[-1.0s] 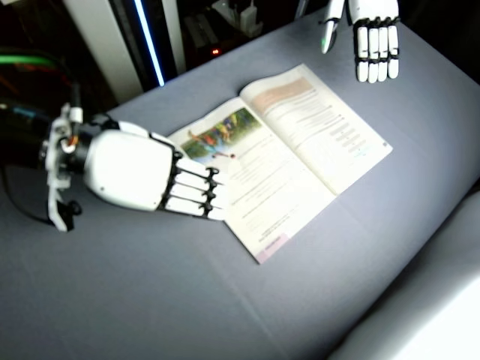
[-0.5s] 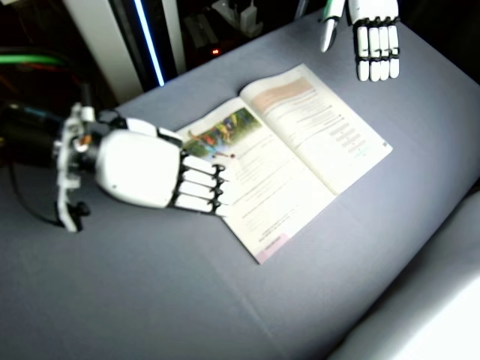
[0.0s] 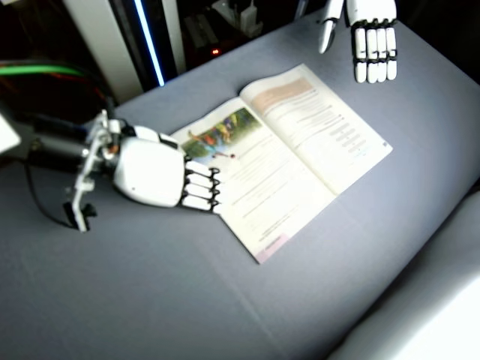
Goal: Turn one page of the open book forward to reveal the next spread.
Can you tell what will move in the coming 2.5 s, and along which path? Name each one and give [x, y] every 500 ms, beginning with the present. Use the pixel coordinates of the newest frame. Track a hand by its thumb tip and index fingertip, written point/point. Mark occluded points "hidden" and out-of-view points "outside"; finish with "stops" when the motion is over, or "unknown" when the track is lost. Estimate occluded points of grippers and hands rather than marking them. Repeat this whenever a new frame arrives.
printed book page: [249, 173] [258, 166] [277, 150] [292, 138] [307, 128] [322, 117]
left white robot hand: [185, 149]/[224, 176] [193, 146]/[235, 173] [226, 129]/[267, 151] outside outside outside
right white robot hand: [322, 52]/[361, 82] [322, 53]/[361, 83] [323, 53]/[364, 82] [332, 49]/[378, 77] [343, 45]/[393, 72] [353, 40]/[409, 67]

